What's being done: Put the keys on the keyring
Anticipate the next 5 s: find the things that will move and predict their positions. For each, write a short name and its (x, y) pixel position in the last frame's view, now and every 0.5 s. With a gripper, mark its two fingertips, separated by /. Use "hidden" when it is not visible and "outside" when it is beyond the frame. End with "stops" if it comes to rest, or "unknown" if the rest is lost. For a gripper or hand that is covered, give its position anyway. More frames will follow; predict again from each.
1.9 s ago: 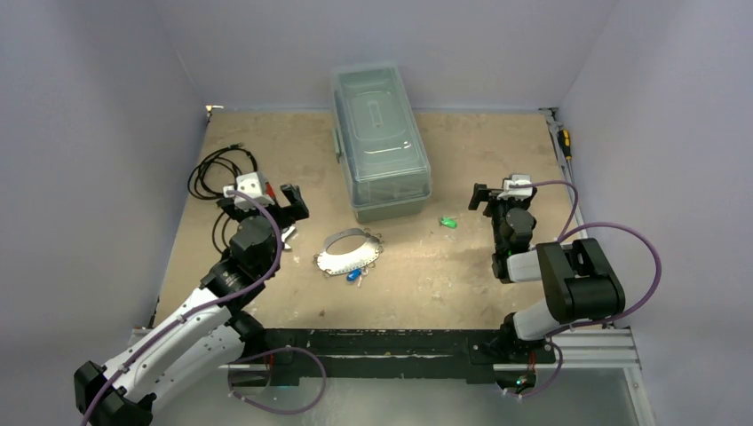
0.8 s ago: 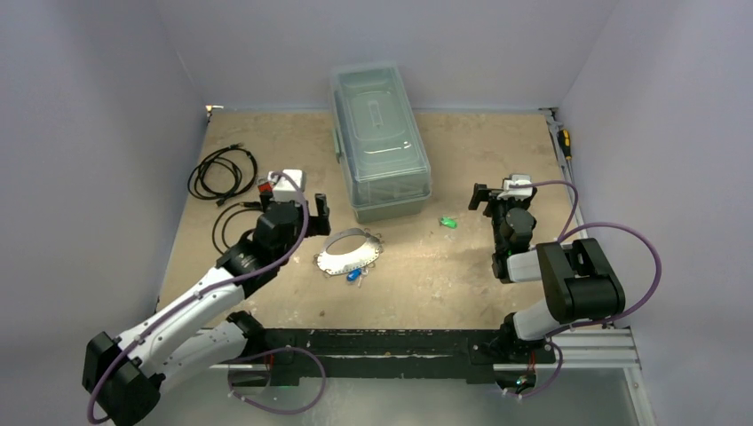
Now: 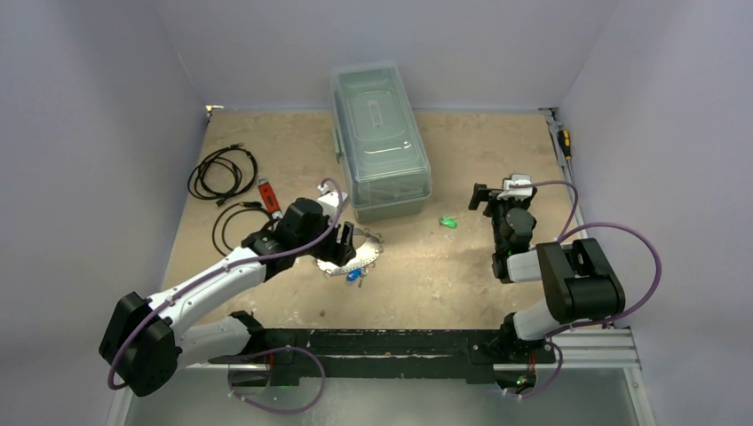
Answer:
robot's left gripper: (335, 244)/(354, 253) (345, 235)/(361, 245) (339, 237)/(354, 244) (353, 240)/(363, 243) (367, 237)/(375, 240) (371, 233)/(378, 236) (372, 235)/(378, 237) (373, 235)/(378, 237) (377, 235)/(379, 236) (377, 234)/(378, 234) (371, 233)/(372, 234)
robot's right gripper: (477, 183)/(511, 184) (483, 178)/(517, 182) (471, 179)/(505, 180) (444, 198)/(475, 195) (444, 202)/(475, 199) (442, 203)/(472, 199) (440, 203)/(471, 198) (439, 204)/(469, 200) (438, 205)/(468, 201) (438, 204)/(468, 200) (431, 208)/(458, 199)

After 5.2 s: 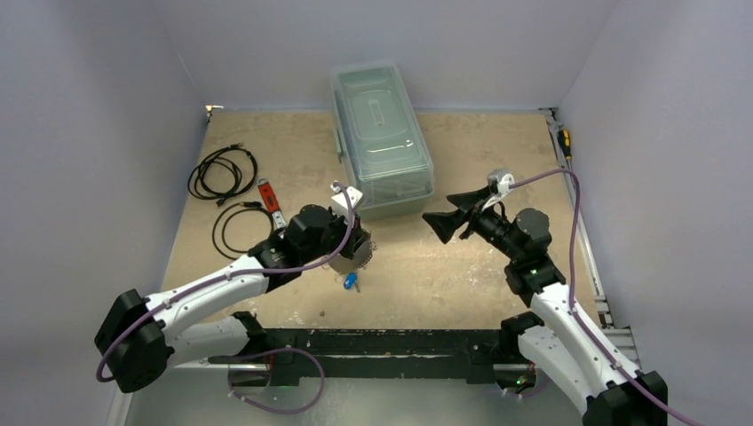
metal keyring plate with small rings: (352, 253) (374, 266) (377, 277) (384, 274) (380, 277) (378, 278) (382, 277) (375, 285) (373, 276) (378, 268) (383, 266)
blue-headed key: (351, 281) (383, 283) (380, 302) (389, 299) (381, 298) (381, 300) (387, 301) (375, 308) (378, 302) (385, 296) (388, 294)
robot's left gripper: (369, 234)/(369, 235) (369, 249)/(369, 250) (378, 256)/(379, 257) (381, 257)/(381, 258) (380, 257)/(380, 259) (379, 259)/(379, 261) (379, 261)/(379, 262) (377, 264)/(377, 266) (373, 244)/(373, 270) (358, 232)/(360, 252) (365, 235)/(366, 249)
robot's right gripper: (424, 213)/(447, 196) (420, 225)/(434, 199) (419, 245)/(422, 215) (398, 258)/(395, 232) (384, 260)/(383, 244) (379, 260)/(379, 250) (379, 262)/(378, 259) (376, 266)/(376, 265) (373, 258)/(373, 258) (379, 250)/(379, 250) (384, 246)/(384, 246)

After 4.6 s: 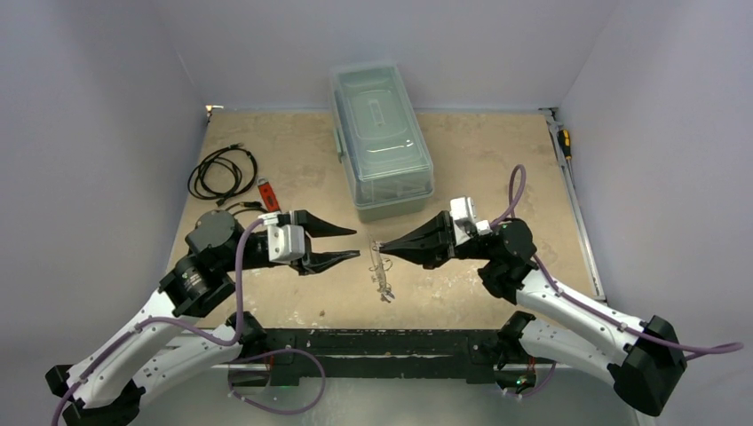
robot's left gripper: (359, 233)/(361, 250) (367, 234)/(368, 248) (375, 233)/(376, 245) (378, 236)/(378, 245) (381, 237)/(381, 247) (381, 239)/(381, 246) (381, 240)/(381, 245) (380, 240)/(380, 241) (379, 242)/(379, 244) (376, 242)/(376, 246) (372, 231)/(374, 244)
robot's right gripper: (380, 248)/(380, 248) (385, 246)/(385, 246) (387, 242)/(387, 242) (386, 243)/(386, 243) (385, 244)/(385, 244) (384, 242)/(384, 242) (381, 242)/(381, 242) (373, 237)/(373, 237) (368, 238)/(368, 238) (368, 240)/(368, 239) (377, 239)/(377, 239)

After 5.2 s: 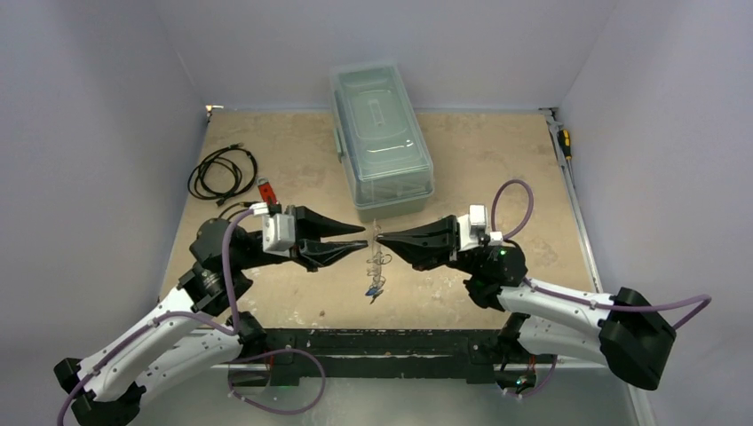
blue-headed key: (374, 293) (364, 294) (386, 287) (368, 293) (372, 292) (383, 286) (390, 280) (384, 281) (377, 282) stops
robot's left gripper: (367, 229)/(369, 240) (371, 228)/(373, 239) (370, 226)/(372, 240) (371, 225)/(372, 240) (374, 226)/(376, 237) (377, 226)/(378, 234) (377, 227)/(378, 229) (373, 223)/(373, 225) (371, 224)/(371, 226) (371, 230)/(372, 232) (371, 233)/(372, 234)
robot's right gripper: (379, 236)/(379, 236) (376, 236)/(376, 235) (377, 235)/(377, 235) (378, 233)/(378, 232) (378, 230)/(378, 230) (378, 229)/(378, 229) (375, 225)/(375, 225) (376, 241)/(373, 221) (399, 249)/(399, 215) (379, 225)/(383, 201) (376, 238)/(377, 218)

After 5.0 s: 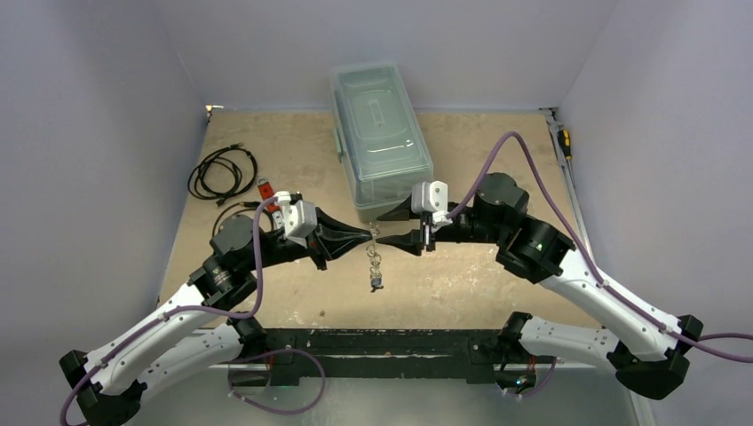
metal keyring plate with small rings: (374, 253) (373, 253) (374, 252) (374, 251) (384, 249) (383, 244) (389, 245) (385, 248) (386, 245) (380, 245) (380, 246)
blue-headed key: (376, 284) (374, 287) (375, 284) (376, 281) (387, 282) (384, 280) (394, 280) (390, 286) (386, 275) stops
robot's left gripper: (371, 233)/(372, 234) (371, 233)/(372, 234) (371, 233)/(372, 234) (369, 225)/(372, 240) (362, 218)/(366, 233) (367, 212)/(372, 231) (374, 216)/(376, 230) (380, 220)/(381, 229) (382, 221)/(383, 228) (379, 225)/(380, 230) (375, 227)/(376, 229)
robot's right gripper: (376, 238)/(377, 219) (376, 236)/(377, 221) (376, 232)/(376, 226) (376, 230)/(376, 230) (386, 227)/(386, 227) (388, 223)/(389, 223) (390, 222)/(390, 222) (387, 224)/(387, 224) (385, 226)/(385, 226) (379, 228)/(379, 228) (371, 228)/(371, 227)

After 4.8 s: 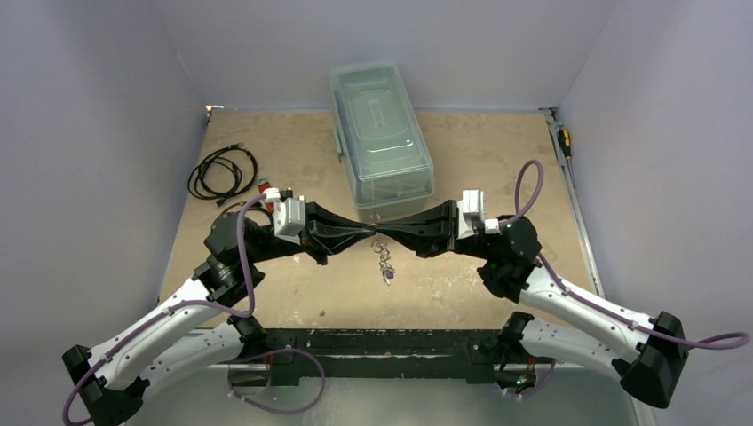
robot's right gripper: (373, 228)/(373, 228) (369, 233)/(372, 210) (372, 236)/(377, 206) (381, 267)/(383, 230) (422, 186)/(455, 179) (439, 212)/(468, 218) (434, 216)/(461, 225) (431, 216)/(452, 222) (434, 217)/(446, 220) stops

